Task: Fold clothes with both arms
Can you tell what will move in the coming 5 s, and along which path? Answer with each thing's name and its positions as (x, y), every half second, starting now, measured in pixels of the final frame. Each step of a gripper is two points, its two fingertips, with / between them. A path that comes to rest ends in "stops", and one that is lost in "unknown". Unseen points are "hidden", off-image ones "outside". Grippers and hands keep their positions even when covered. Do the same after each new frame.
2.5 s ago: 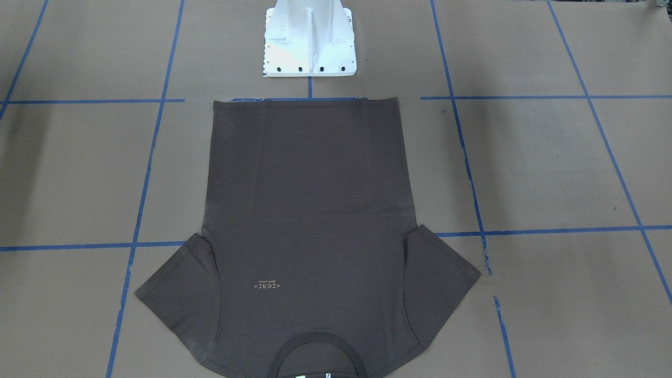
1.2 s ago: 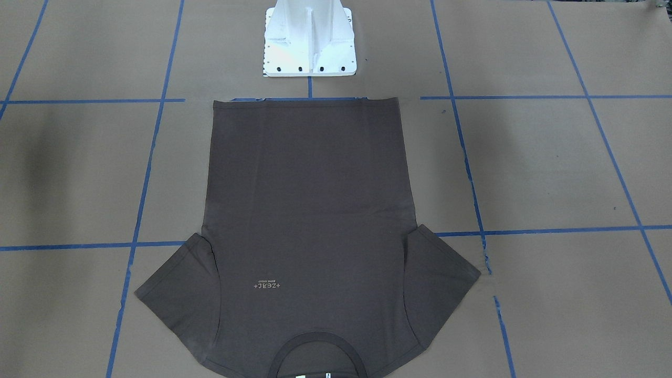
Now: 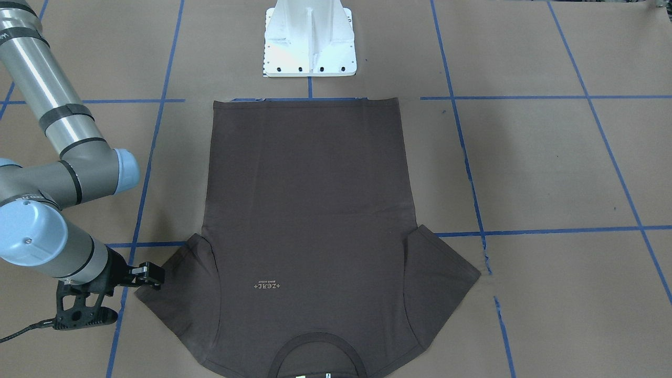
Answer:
robot's left gripper: outside outside outside outside outside outside outside outside outside/(663, 208) (552, 239)/(510, 238) (500, 266)/(463, 268)
robot's right gripper: (158, 285)/(115, 291) (163, 289)/(122, 294) (159, 290)/(126, 294) (150, 292)/(141, 293) (159, 296)/(158, 296) (197, 296)/(196, 297) (255, 283)/(253, 283) (273, 284)/(265, 287) (269, 274)/(229, 281) (211, 248)/(165, 252) (173, 238)/(126, 244)

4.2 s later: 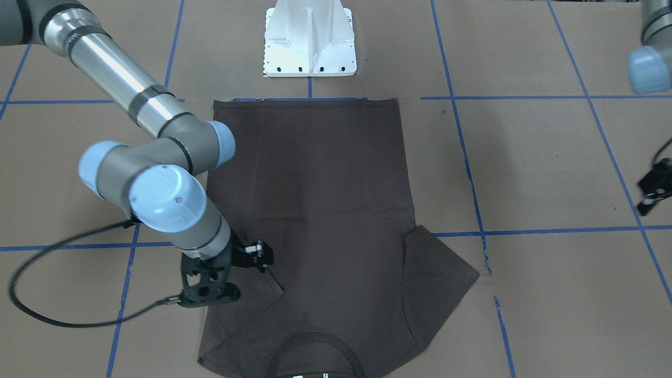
robot's left gripper: (658, 226)/(608, 221) (524, 249)/(485, 250) (493, 269)/(456, 271) (492, 277)/(457, 280) (490, 278)/(459, 281) (488, 279)/(458, 281) (483, 279)/(458, 281) (476, 281)/(464, 281) (465, 277)/(464, 277) (431, 276)/(431, 277) (397, 286)/(396, 286)
robot's right gripper: (252, 263)/(209, 268) (187, 243)/(141, 248) (175, 237)/(128, 243) stops

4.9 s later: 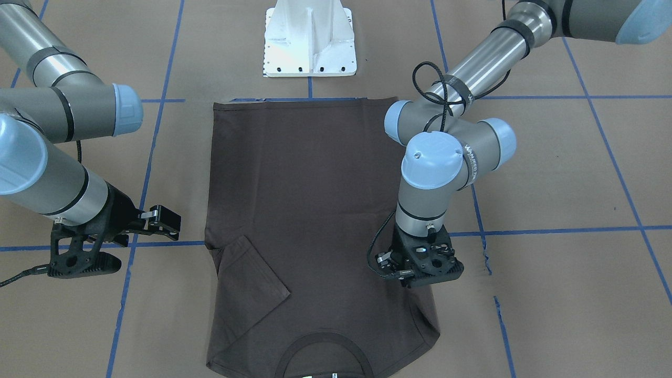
robot's left gripper: (406, 283)/(405, 283) (376, 286)/(375, 286) (364, 282)/(363, 282) (361, 286)/(360, 286) (366, 290)/(345, 290) (379, 276)/(340, 276) (426, 234)/(389, 231) (464, 177)/(426, 175) (466, 165)/(427, 163) stops
robot's right gripper: (176, 236)/(130, 242) (174, 237)/(128, 243) (173, 238)/(126, 243) (172, 238)/(126, 244) (173, 238)/(126, 244) (168, 226)/(123, 232) (182, 166)/(142, 168) (223, 134)/(190, 134) (233, 119)/(202, 118) (235, 115)/(204, 113) (226, 115)/(213, 114)

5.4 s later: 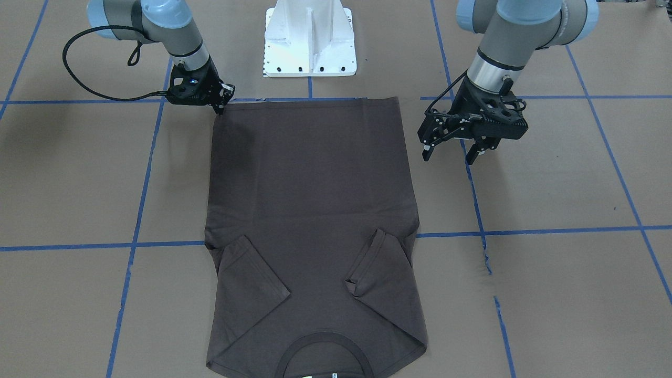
dark brown T-shirt: (313, 245) (313, 245) (313, 245) (313, 245) (313, 245) (313, 245) (313, 245) (309, 225) (305, 202) (307, 198) (309, 195)
robot's left gripper: (466, 164)/(426, 160) (461, 157)/(423, 157) (412, 121)/(383, 128) (409, 107)/(383, 116) (407, 97)/(383, 108) (403, 99)/(385, 107) (396, 102)/(392, 104) (394, 95)/(393, 95) (390, 58)/(390, 58) (391, 7)/(391, 7) (393, 28)/(392, 28)
robot's right gripper: (222, 113)/(221, 113) (226, 103)/(225, 103) (229, 98)/(228, 98) (230, 96)/(230, 96) (233, 95)/(232, 95) (233, 95)/(232, 95) (232, 95)/(231, 95) (230, 89)/(229, 89) (214, 56)/(213, 56) (205, 34)/(205, 34) (207, 60)/(206, 60)

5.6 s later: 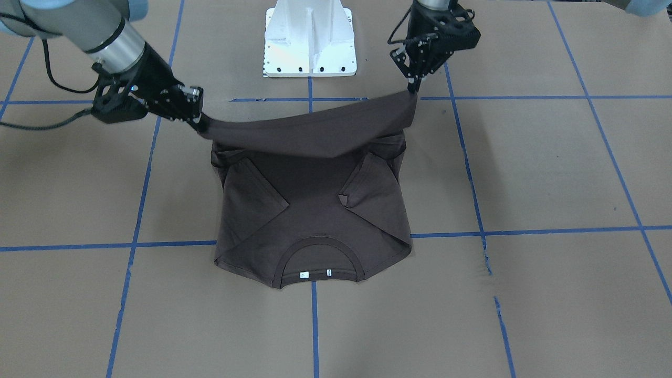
dark brown T-shirt: (312, 192) (312, 207) (313, 212) (314, 214) (314, 214) (314, 214) (315, 214) (315, 214) (314, 213) (310, 210) (307, 207)
robot's left gripper: (413, 94)/(412, 94) (428, 172)/(427, 173) (444, 231)/(443, 231) (448, 239)/(447, 239) (439, 242)/(438, 242) (437, 242)/(430, 244) (448, 233)/(412, 241) (447, 228)/(409, 236) (445, 226)/(406, 233) stops
robot's right gripper: (204, 131)/(203, 131) (202, 211)/(201, 211) (207, 251)/(206, 251) (200, 258)/(199, 258) (207, 254)/(206, 254) (216, 249)/(203, 248) (226, 218)/(189, 217) (232, 177)/(196, 178) (236, 168)/(201, 170) (229, 167)/(210, 168) (214, 153)/(214, 153)

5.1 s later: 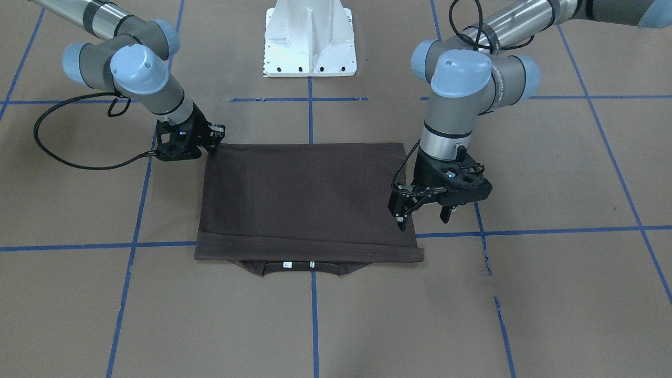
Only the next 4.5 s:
dark brown T-shirt: (307, 206) (268, 153) (264, 147) (264, 147) (264, 147) (264, 147) (265, 146) (273, 150) (293, 166) (304, 175)
robot's left gripper: (441, 223)/(402, 229) (434, 218)/(396, 225) (406, 180)/(371, 188) (375, 123)/(348, 136) (371, 117)/(347, 131) (370, 120)/(349, 133) (365, 124)/(351, 132) (357, 128)/(357, 128) (376, 153)/(375, 153) (402, 215)/(401, 215)
robot's right gripper: (211, 137)/(211, 137) (212, 71)/(210, 71) (228, 59)/(206, 60) (234, 78)/(202, 79) (236, 86)/(204, 87) (236, 87)/(203, 88) (235, 87)/(203, 88) (234, 87)/(202, 88) (233, 88)/(201, 89) (231, 93)/(199, 93)

